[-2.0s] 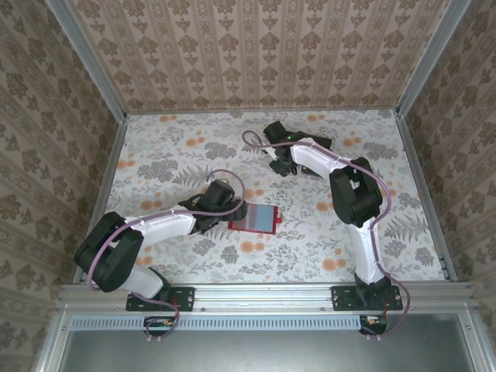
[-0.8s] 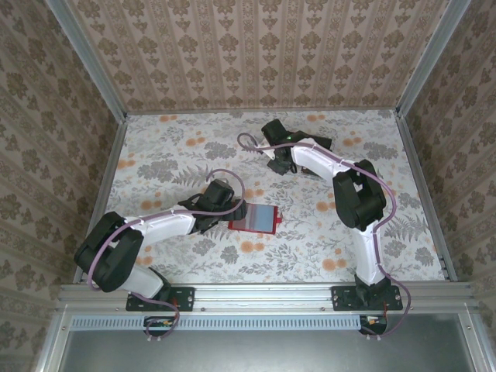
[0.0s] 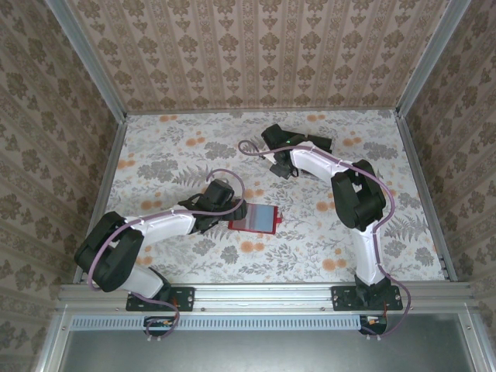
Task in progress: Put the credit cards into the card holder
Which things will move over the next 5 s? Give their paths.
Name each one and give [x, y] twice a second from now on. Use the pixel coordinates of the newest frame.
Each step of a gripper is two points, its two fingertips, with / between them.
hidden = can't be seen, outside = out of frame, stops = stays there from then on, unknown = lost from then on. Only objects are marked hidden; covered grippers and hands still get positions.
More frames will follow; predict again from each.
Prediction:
black credit card: [281, 169] [280, 171] [273, 167] [266, 175] [259, 205] [256, 213] [260, 217] [261, 214] [262, 209] stops
robot's left gripper: [215, 207]/[240, 206] [215, 207]/[240, 206] [215, 207]/[241, 207] [207, 207]/[233, 205] [200, 210]/[226, 208] [200, 213]/[226, 211] [206, 214]/[232, 214] [213, 213]/[239, 215] [214, 216]/[240, 219] stops
robot's right gripper: [285, 168]/[287, 165] [284, 166]/[285, 166] [277, 158]/[277, 157] [269, 167]/[269, 167] [265, 212]/[265, 212] [258, 213]/[259, 213] [268, 216]/[268, 216] [264, 213]/[265, 213] [268, 212]/[269, 212] [265, 209]/[265, 209] [263, 211]/[264, 211]

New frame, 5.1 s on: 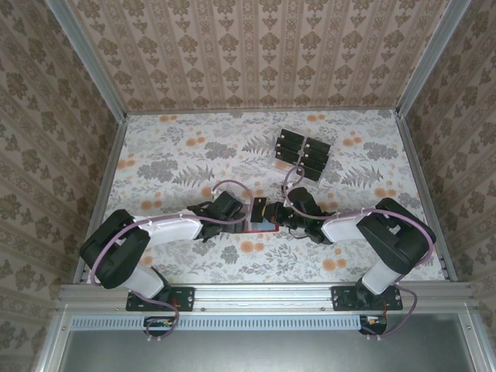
black credit card: [259, 210] [257, 212] [257, 212] [254, 215] [255, 218] [254, 219] [250, 219] [247, 219] [245, 219] stops
robot's left gripper: [211, 217]/[237, 220] [210, 214]/[237, 216] [205, 223]/[232, 226] [205, 223]/[232, 225] [205, 223]/[231, 225] [205, 223]/[231, 225] [205, 223]/[231, 225] [204, 222]/[230, 223] [197, 223]/[224, 221] stops
robot's right gripper: [263, 212]/[263, 212] [262, 214]/[263, 214] [262, 214]/[262, 214] [259, 216]/[259, 217] [261, 220]/[261, 220] [260, 221]/[260, 221] [255, 220]/[256, 220] [252, 217]/[257, 219] [252, 218]/[257, 219] [248, 218]/[251, 219] [244, 216]/[247, 217]

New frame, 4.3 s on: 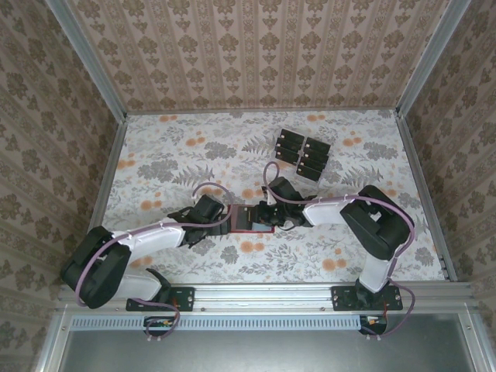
black credit card: [244, 219] [243, 218] [242, 218] [242, 218] [241, 218] [239, 217] [235, 218] [234, 219] [234, 221] stops
robot's right gripper: [250, 218]/[254, 219] [246, 217]/[249, 218] [242, 216]/[245, 217] [247, 211]/[253, 213] [247, 213]/[253, 215] [245, 214]/[249, 215] [239, 214]/[243, 215] [238, 214]/[244, 215] [240, 216]/[243, 216] [237, 221]/[241, 221] [235, 214]/[243, 215]

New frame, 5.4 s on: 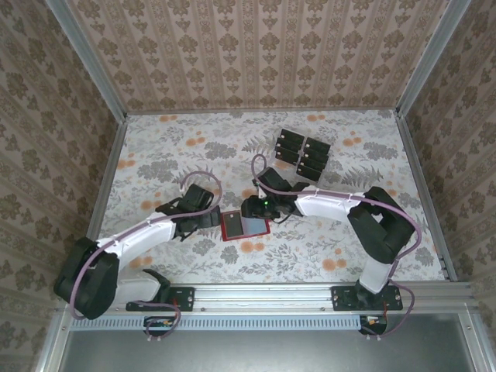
robot's left gripper: [186, 218]/[213, 215] [190, 219]/[217, 215] [194, 220]/[221, 216] [202, 224]/[229, 223] [212, 226]/[238, 226] [216, 224]/[243, 224] [216, 225]/[242, 224] [215, 225]/[242, 223] [215, 225]/[241, 224] [212, 226]/[238, 224] [210, 228]/[237, 227]

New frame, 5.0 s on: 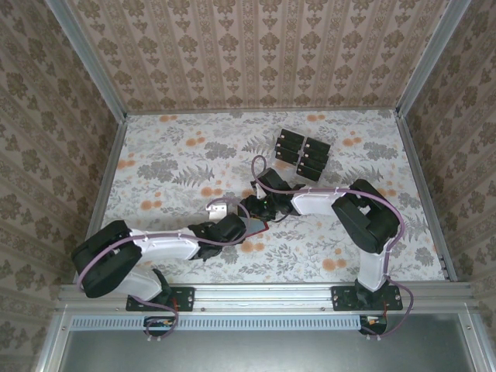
robot's left gripper: [210, 228]/[237, 227] [210, 228]/[237, 226] [210, 228]/[236, 226] [195, 225]/[223, 221] [179, 230]/[205, 221] [184, 233]/[209, 225] [198, 221]/[223, 214] [209, 213]/[234, 206] [222, 197]/[246, 192] [228, 184]/[251, 178] [225, 188]/[248, 182]
robot's right gripper: [239, 214]/[249, 217] [241, 211]/[251, 212] [243, 213]/[254, 215] [231, 215]/[242, 217] [217, 226]/[228, 226] [235, 190]/[246, 192] [294, 166]/[306, 165] [305, 170]/[317, 167] [305, 169]/[316, 166] [306, 170]/[314, 167] [302, 174]/[307, 171]

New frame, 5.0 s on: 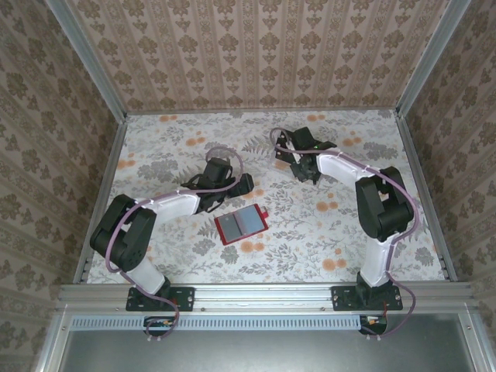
black credit card: [308, 173] [308, 173] [307, 173] [302, 174] [296, 175] [293, 175] [292, 170] [284, 167] [269, 184] [261, 198] [259, 201]
clear tiered stand with black cards: [302, 155] [302, 155] [302, 155] [305, 153] [307, 151] [309, 149] stops
robot's left gripper: [225, 188]/[248, 182] [223, 189]/[246, 183] [223, 188]/[245, 181] [222, 188]/[245, 182] [222, 188]/[245, 182] [223, 188]/[245, 182] [223, 188]/[246, 182] [219, 186]/[242, 180] [209, 218]/[235, 215] [205, 230]/[233, 228] [202, 229]/[229, 227]
robot's right gripper: [303, 173]/[308, 170] [301, 176]/[309, 171] [305, 169]/[313, 163] [306, 170]/[311, 166] [306, 171]/[308, 169] [304, 171]/[304, 171] [305, 165]/[305, 165] [290, 151]/[290, 151] [269, 182]/[270, 182] [264, 196]/[265, 196] [264, 200]/[265, 200]

